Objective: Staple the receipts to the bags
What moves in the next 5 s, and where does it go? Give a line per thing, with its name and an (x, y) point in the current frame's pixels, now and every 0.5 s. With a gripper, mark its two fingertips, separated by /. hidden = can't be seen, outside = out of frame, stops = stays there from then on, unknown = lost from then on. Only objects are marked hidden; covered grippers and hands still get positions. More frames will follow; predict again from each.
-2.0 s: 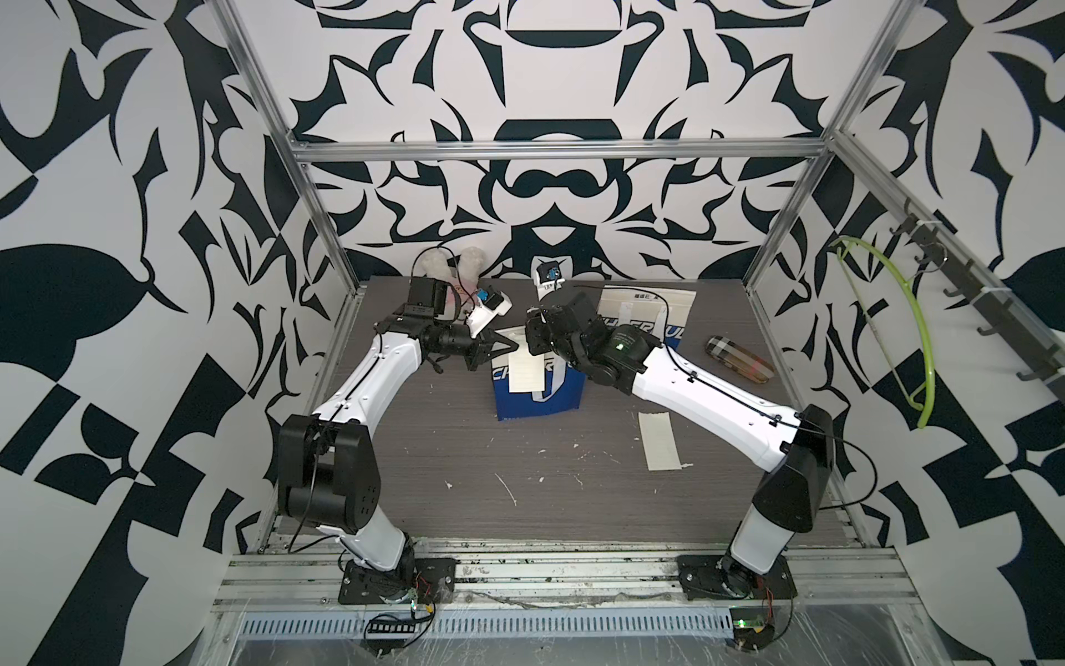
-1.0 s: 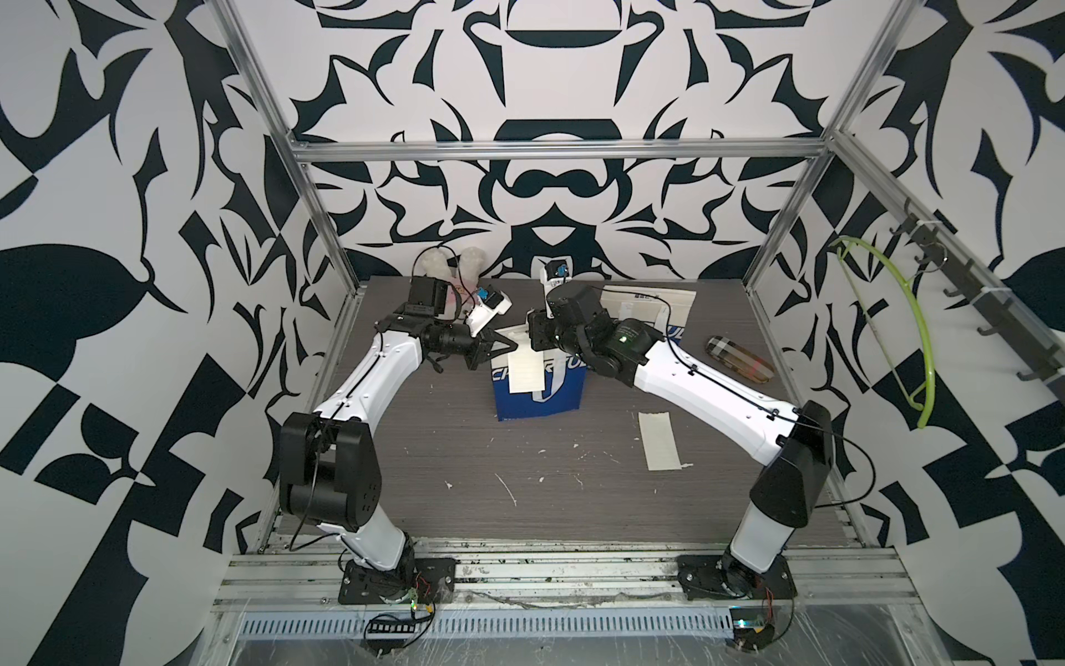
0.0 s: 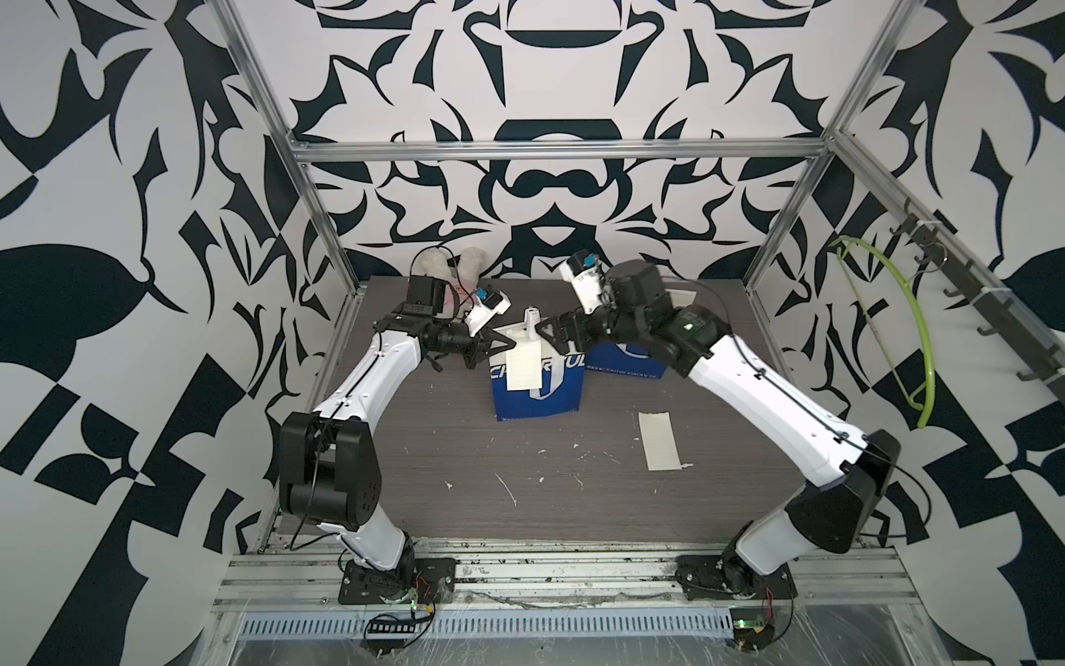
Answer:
blue and white tote bag: (538, 375) (539, 376) (539, 376) (539, 378) (542, 379) (544, 381) (543, 380) (541, 378) (533, 375) (515, 369) (508, 366)
white paper receipt: (522, 363) (524, 368) (524, 370) (524, 371) (526, 374) (527, 375) (527, 372) (526, 370) (517, 367) (500, 364) (494, 363)
small white stapler: (531, 323) (534, 330) (536, 333) (536, 337) (539, 341) (541, 344) (541, 339) (540, 335) (566, 313) (604, 379) (615, 443)
left gripper: (516, 343)/(516, 346) (517, 348)/(517, 351) (517, 350)/(517, 353) (518, 351)/(518, 355) (521, 353)/(521, 356) (522, 354)/(522, 358) (521, 352)/(521, 355) (521, 350)/(521, 353) (512, 349)/(512, 352) (490, 351)/(491, 358) (480, 353)/(486, 364)
right gripper: (536, 328)/(551, 341) (536, 341)/(557, 340) (539, 338)/(559, 335) (529, 356)/(549, 348) (531, 356)/(551, 349) (532, 359)/(552, 353) (531, 332)/(551, 346) (531, 329)/(547, 337) (561, 308)/(573, 312) (599, 370)/(611, 374) (607, 432)/(623, 434)

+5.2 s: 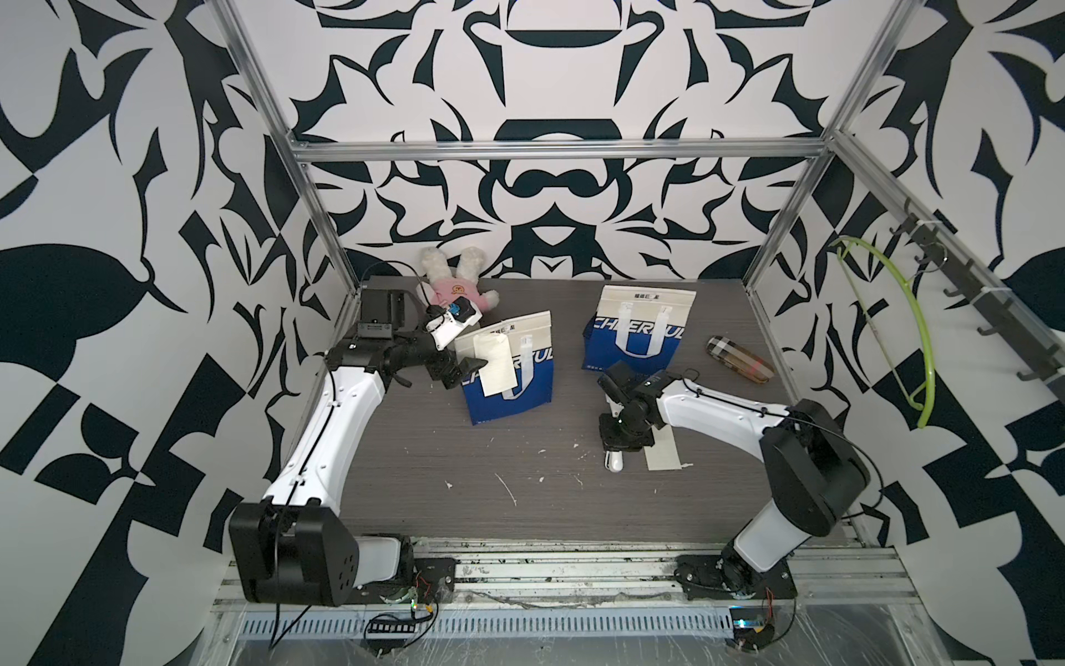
blue and white tote bag: (637, 330) (637, 330) (637, 330) (637, 330) (635, 333) (629, 336) (630, 351) (629, 358) (629, 353) (626, 340) (625, 339)
left gripper: (479, 353)/(488, 365) (484, 334)/(467, 356) (516, 320)/(496, 339) (584, 308)/(571, 318) (611, 300)/(602, 308) (612, 305)/(607, 311) (614, 310)/(611, 315) (611, 313)/(609, 318) (607, 308)/(606, 311) (604, 298)/(602, 301) (603, 298)/(601, 301)
right gripper: (606, 445)/(622, 446) (603, 417)/(619, 424) (641, 344)/(654, 364) (672, 320)/(686, 334) (667, 315)/(674, 326) (667, 326)/(671, 330) (671, 331)/(675, 335) (669, 333)/(672, 338) (686, 361)/(701, 381) (679, 406)/(691, 418) (666, 416)/(677, 425)

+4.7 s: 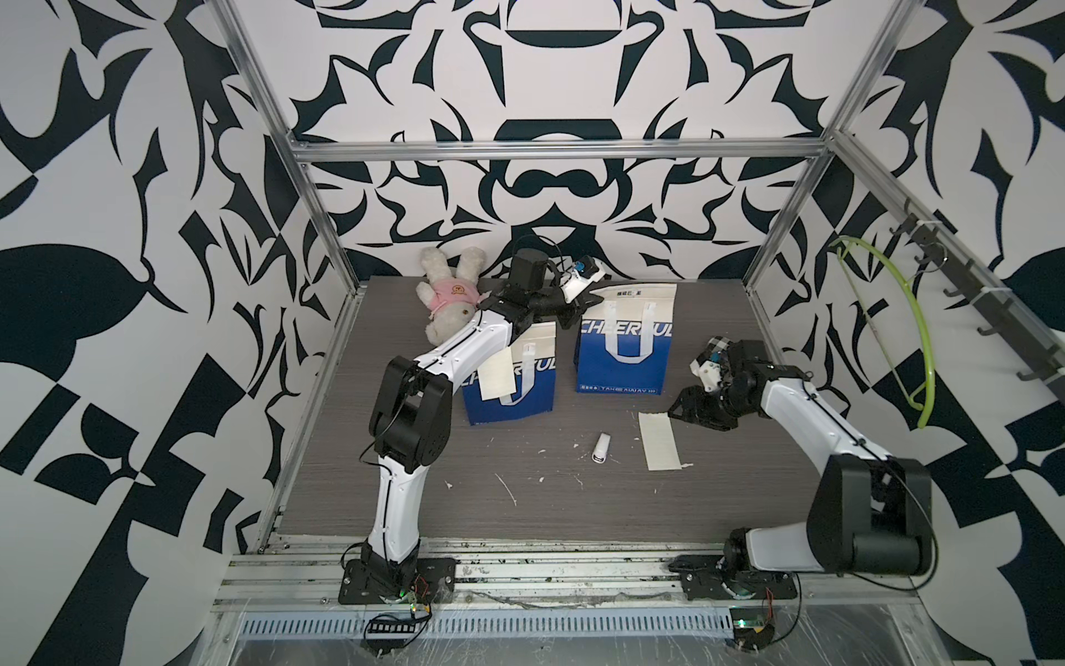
white paper receipt: (659, 441) (659, 441) (659, 441) (659, 444) (659, 443) (656, 427) (649, 399) (632, 359) (614, 340) stops
left gripper: (604, 298)/(602, 301) (602, 297)/(601, 301) (601, 296)/(599, 300) (598, 294)/(597, 297) (597, 293)/(596, 296) (599, 298)/(597, 301) (601, 309)/(598, 315) (602, 328)/(596, 342) (602, 327)/(600, 343) (606, 316)/(604, 331) (609, 311)/(607, 316)
right gripper: (669, 411)/(681, 420) (664, 420)/(675, 428) (659, 428)/(669, 436) (660, 422)/(667, 428) (660, 417)/(665, 421) (661, 401)/(665, 404) (661, 374)/(664, 378) (644, 335)/(648, 340) (630, 319)/(634, 324) (629, 315)/(632, 320) (627, 311)/(632, 318)

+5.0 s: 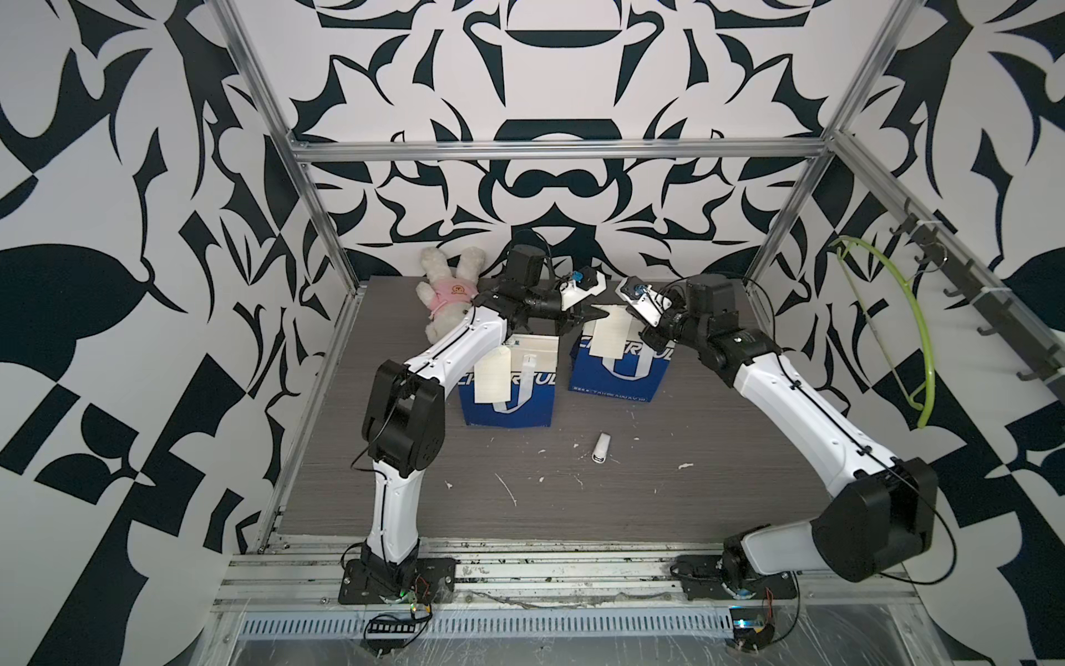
white paper receipt: (611, 333) (607, 331) (605, 325) (603, 318) (601, 311) (601, 311) (601, 313) (601, 316) (602, 329) stops
small white stapler: (601, 448) (601, 448) (601, 448) (601, 448) (601, 448) (601, 448) (602, 446) (612, 418) (628, 310) (624, 288) (616, 288)
left gripper: (609, 311)/(607, 316) (607, 310)/(606, 313) (605, 303)/(603, 306) (602, 296)/(600, 300) (599, 290)/(597, 293) (599, 290)/(597, 293) (599, 291)/(597, 295) (599, 295)/(597, 298) (600, 306)/(599, 309) stops
right gripper: (627, 311)/(632, 318) (619, 321)/(634, 331) (610, 359)/(626, 368) (600, 396)/(618, 405) (591, 433)/(611, 441) (591, 438)/(609, 445) (596, 440)/(611, 443) (607, 410)/(621, 415) (621, 314)/(635, 316) (617, 292)/(631, 295) (607, 290)/(622, 293)

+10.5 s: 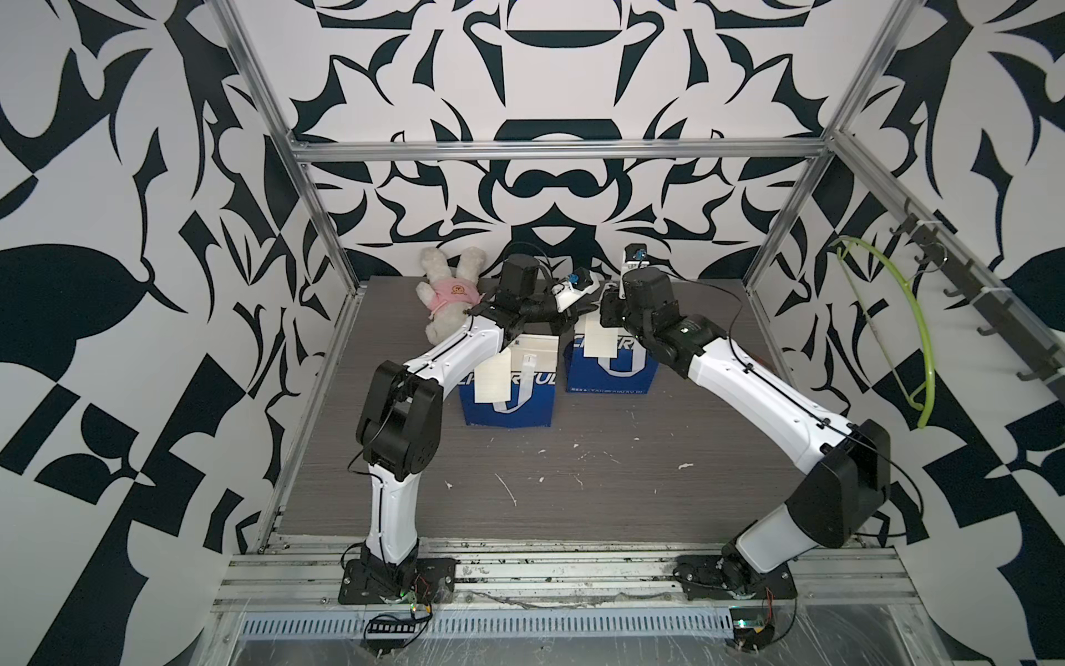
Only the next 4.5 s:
right gripper: (602, 306)/(617, 308) (601, 306)/(616, 309) (603, 308)/(618, 311) (610, 307)/(624, 317) (615, 316)/(631, 324) (616, 331)/(636, 329) stops

